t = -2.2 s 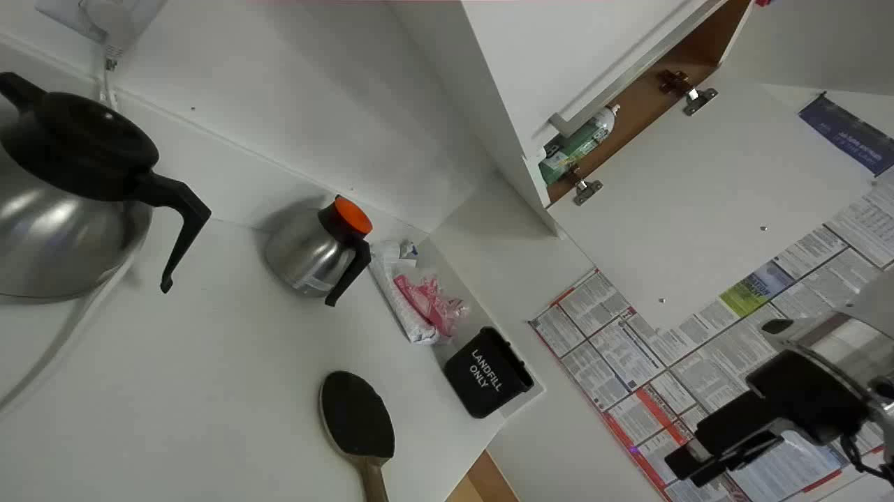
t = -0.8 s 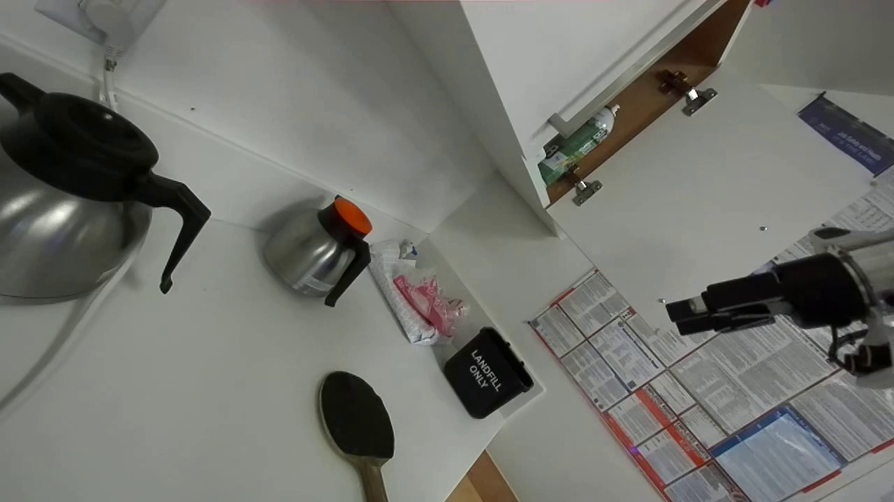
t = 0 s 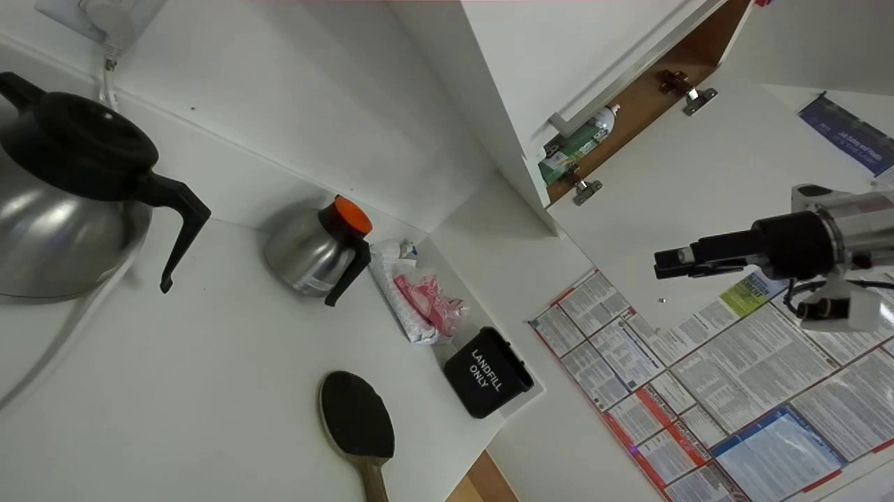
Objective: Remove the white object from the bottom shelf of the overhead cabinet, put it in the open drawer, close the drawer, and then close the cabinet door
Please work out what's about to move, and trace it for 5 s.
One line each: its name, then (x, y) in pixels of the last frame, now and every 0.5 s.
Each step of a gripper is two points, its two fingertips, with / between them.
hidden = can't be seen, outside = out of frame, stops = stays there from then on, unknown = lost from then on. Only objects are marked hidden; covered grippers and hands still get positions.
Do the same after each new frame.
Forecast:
white scrub brush: (543, 153) (543, 153) (543, 153) (543, 153) (543, 153) (543, 153) (552, 156) (564, 160) (577, 165) (621, 255) (631, 351)
gripper: (655, 269)/(656, 261) (637, 235)/(631, 223) (617, 196)/(612, 182) (584, 164)/(576, 149) (565, 149)/(555, 134) (545, 137)/(534, 121) (531, 126)/(525, 117) (539, 123)/(531, 113) (586, 158)/(579, 147) (634, 247)/(624, 235) (641, 347)/(625, 335)

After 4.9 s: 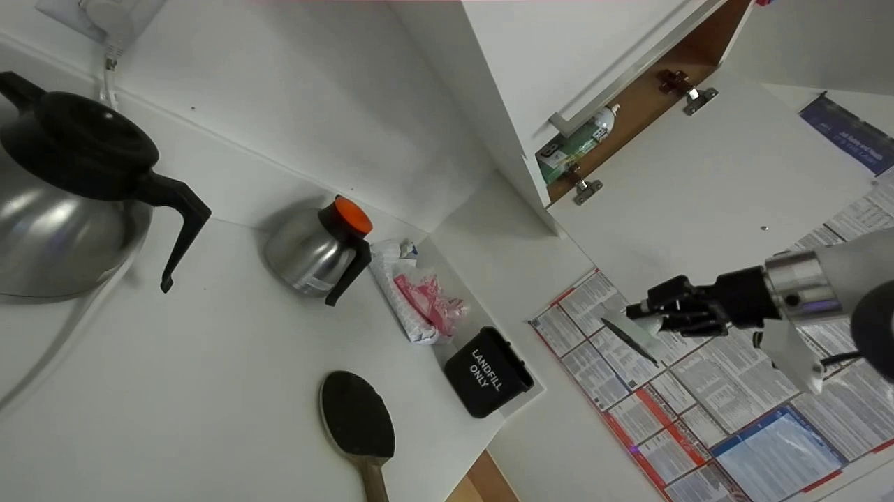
white scrub brush: (636, 333) (620, 399) (615, 405) (596, 435) (569, 458) (539, 475) (508, 493) (497, 492) (496, 491) (495, 490) (498, 497)
gripper: (642, 326)/(628, 314) (632, 390)/(613, 378) (625, 396)/(605, 385) (611, 424)/(591, 411) (581, 454)/(561, 439) (538, 491)/(519, 476) outside/(502, 496) outside outside/(491, 498) outside/(491, 499) outside/(486, 497)

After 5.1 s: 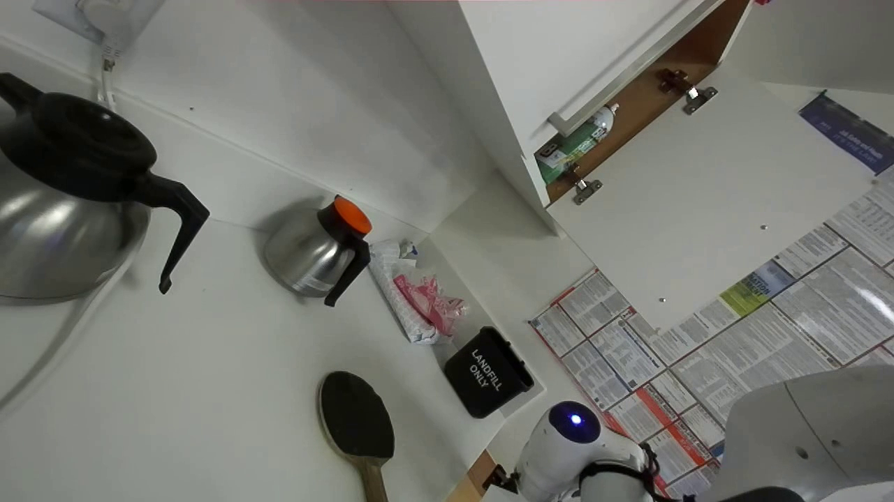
gripper: outside outside outside outside outside outside outside outside outside outside/(515, 474) outside

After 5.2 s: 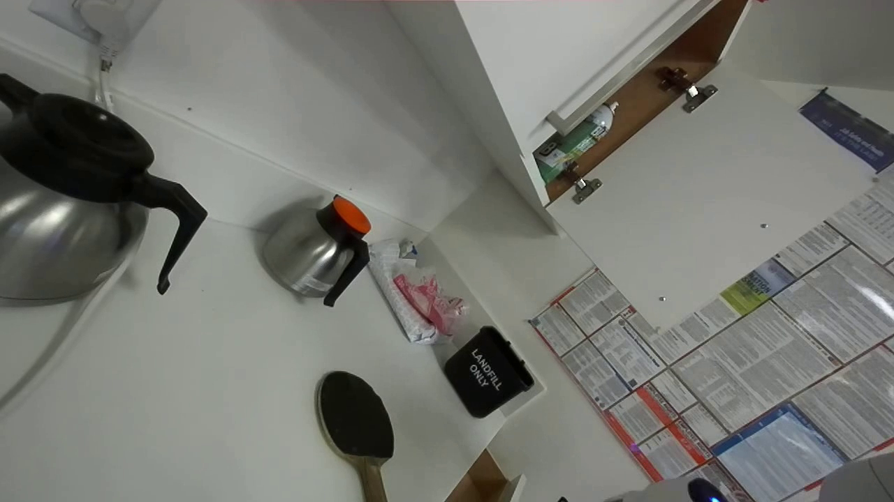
gripper: outside outside outside outside (476, 495)/(476, 495) (476, 486)/(476, 485) (504, 483)/(504, 483) (521, 495)/(521, 495) (557, 478)/(557, 478) (561, 428)/(561, 428) (523, 429)/(523, 429)

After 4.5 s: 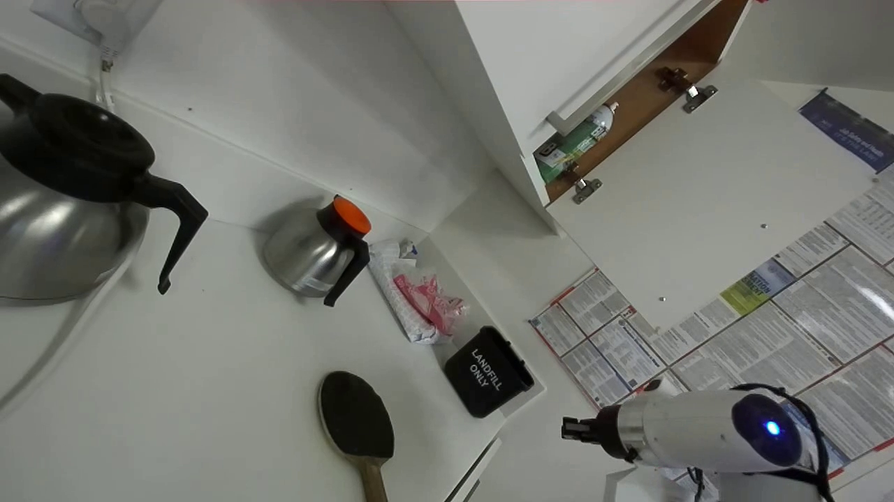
gripper: (563, 431)/(562, 430) (527, 425)/(527, 425) (484, 454)/(484, 454) (487, 428)/(486, 428) (498, 424)/(498, 424) (500, 424)/(499, 424) (541, 420)/(541, 420) (598, 422)/(598, 422) (641, 417)/(641, 416) (690, 408)/(690, 407) (711, 401)/(711, 400)

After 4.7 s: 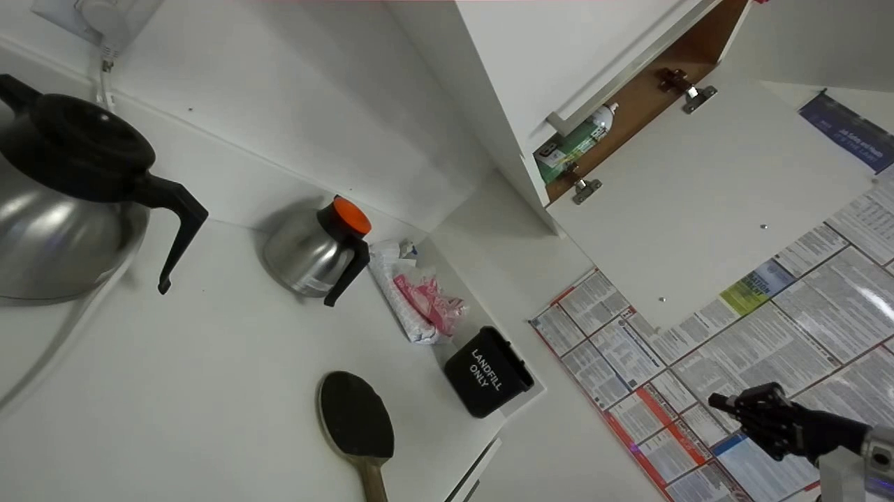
white cabinet door: (707, 197) (707, 197) (707, 197) (707, 197) (707, 197) (707, 197) (708, 196) (713, 194) (724, 189) (726, 172) (725, 149)
gripper: (711, 400)/(711, 400) (711, 401)/(711, 401) (760, 384)/(760, 384) (744, 349)/(744, 348) (710, 327)/(710, 327) (690, 317)/(690, 316) (664, 310)/(664, 310) (661, 309)/(661, 309) (660, 308)/(660, 308) (654, 299)/(654, 299) (637, 272)/(638, 272)

